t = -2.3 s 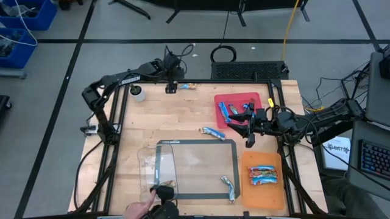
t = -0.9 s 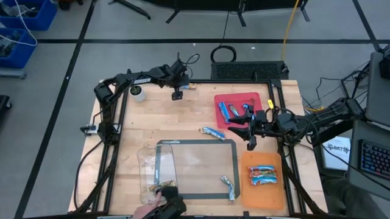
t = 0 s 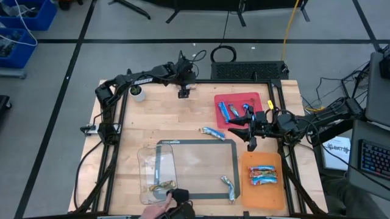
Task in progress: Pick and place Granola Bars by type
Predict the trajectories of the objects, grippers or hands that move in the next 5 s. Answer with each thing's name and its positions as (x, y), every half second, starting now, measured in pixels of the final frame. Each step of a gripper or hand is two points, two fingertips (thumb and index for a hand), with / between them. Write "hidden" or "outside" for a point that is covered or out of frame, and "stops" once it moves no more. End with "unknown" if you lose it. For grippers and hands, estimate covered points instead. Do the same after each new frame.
clear plastic tray: (157, 174) (157, 173) (156, 172) (156, 171) (155, 170) (154, 170) (152, 169) (150, 168) stops
gold and green granola bar: (163, 186) (163, 186) (161, 184) (160, 183) (159, 182) (158, 182) (155, 181) (152, 180) stops
human hand: (166, 206)/(170, 193) (169, 204)/(172, 191) (170, 204)/(174, 192) (171, 205)/(176, 192) (171, 207)/(175, 194) (171, 209)/(174, 195) (170, 206)/(171, 194) (170, 203)/(167, 193) (168, 204)/(164, 197) (166, 209)/(162, 205) (163, 213)/(160, 210)
robot's left gripper: (188, 75)/(189, 89) (189, 76)/(190, 89) (194, 78)/(193, 91) (192, 78)/(191, 92) (191, 77)/(192, 90) (190, 82)/(191, 95) (187, 83)/(188, 95) (185, 83)/(188, 95) (182, 84)/(185, 95) (182, 90)/(184, 96) (182, 96)/(182, 97)

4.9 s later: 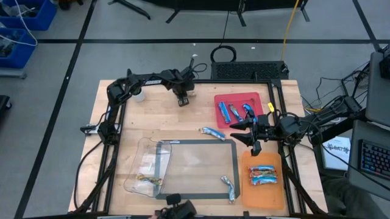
orange and blue granola bar: (186, 90) (186, 89) (181, 87) (168, 101) (159, 125) (156, 144) (155, 155) (155, 156) (156, 153) stops
robot's left gripper: (182, 96)/(182, 97) (185, 90)/(185, 91) (179, 85)/(179, 85) (162, 99)/(162, 100) (155, 127)/(155, 127) (152, 142)/(152, 143) (150, 154)/(150, 155) (150, 156)/(150, 156) (155, 151)/(155, 152) (155, 150)/(155, 153) (158, 148)/(158, 157)

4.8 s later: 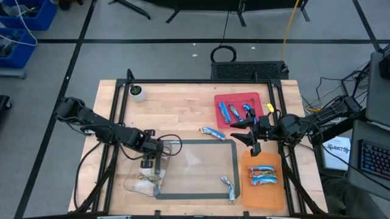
robot's left gripper: (155, 149)/(155, 154) (165, 146)/(165, 159) (176, 137)/(178, 153) (168, 135)/(172, 149) (168, 134)/(171, 150) (168, 134)/(171, 150) (168, 134)/(171, 149) (168, 134)/(172, 149) stops
robot's right gripper: (230, 134)/(230, 126) (232, 138)/(230, 130) (219, 149)/(219, 141) (218, 146)/(221, 141) (218, 159)/(221, 155) (208, 172)/(212, 167) (210, 143)/(215, 134) (218, 145)/(221, 137) (216, 138)/(219, 131) stops

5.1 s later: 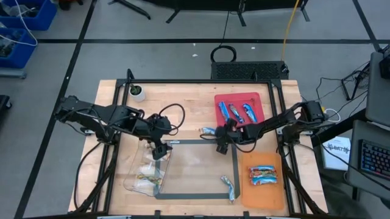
blue and silver granola bar: (212, 133) (212, 133) (213, 132) (218, 129) (220, 122) (218, 117) (214, 117) (210, 117) (203, 118) (200, 116) (196, 117)
robot's left gripper: (168, 133)/(172, 148) (169, 133)/(172, 148) (169, 132)/(173, 146) (170, 130)/(172, 146) (188, 114)/(191, 131) (195, 100)/(201, 116) (200, 97)/(204, 114) (208, 105)/(210, 123) (209, 113)/(209, 123) (209, 117)/(209, 118) (204, 117)/(204, 118)
robot's right gripper: (217, 138)/(219, 132) (218, 134)/(219, 132) (219, 136)/(219, 136) (225, 134)/(225, 134) (221, 123)/(221, 123) (223, 115)/(223, 115) (222, 114)/(222, 114) (208, 116)/(208, 116) (205, 118)/(205, 118) (205, 119)/(205, 115) (224, 117)/(224, 104)

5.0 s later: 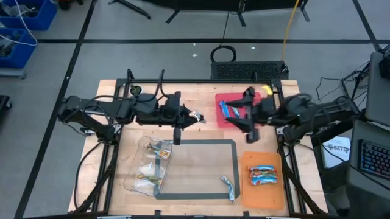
blue and silver granola bar: (196, 117) (176, 135) (162, 148) (159, 155) (159, 155) hidden hidden hidden (157, 155) stops
robot's left gripper: (204, 117)/(204, 118) (181, 139)/(181, 140) (159, 152)/(159, 153) (154, 161)/(154, 162) (155, 160)/(155, 160) (158, 155)/(158, 156) (159, 156)/(159, 158) (158, 156)/(159, 164) (165, 156)/(166, 169) (174, 145)/(175, 158) (175, 133)/(179, 146)
robot's right gripper: (224, 117)/(224, 104) (232, 119)/(231, 106) (230, 121)/(230, 109) (230, 121)/(230, 110) (230, 121)/(230, 110) (229, 120)/(230, 109) (229, 119)/(230, 107) (229, 119)/(230, 107) (224, 125)/(228, 112) (220, 127)/(227, 116) (218, 134)/(224, 125)

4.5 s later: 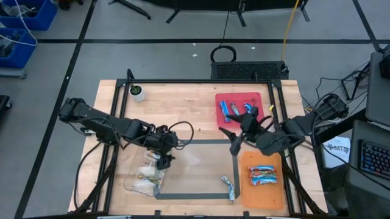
robot's left gripper: (174, 145)/(175, 158) (175, 133)/(179, 146) (176, 125)/(178, 138) (169, 117)/(172, 131) (164, 114)/(167, 128) (162, 115)/(164, 129) (158, 118)/(160, 131) (158, 119)/(160, 132) (149, 113)/(149, 126) (140, 113)/(139, 126) (140, 115)/(139, 127)
robot's right gripper: (220, 127)/(227, 116) (218, 134)/(224, 125) (221, 148)/(229, 142) (223, 158)/(230, 153) (223, 170)/(230, 165) (224, 179)/(232, 173) (221, 180)/(228, 174) (212, 185)/(216, 178) (212, 183)/(217, 176) (212, 182)/(221, 173) (216, 180)/(226, 172)

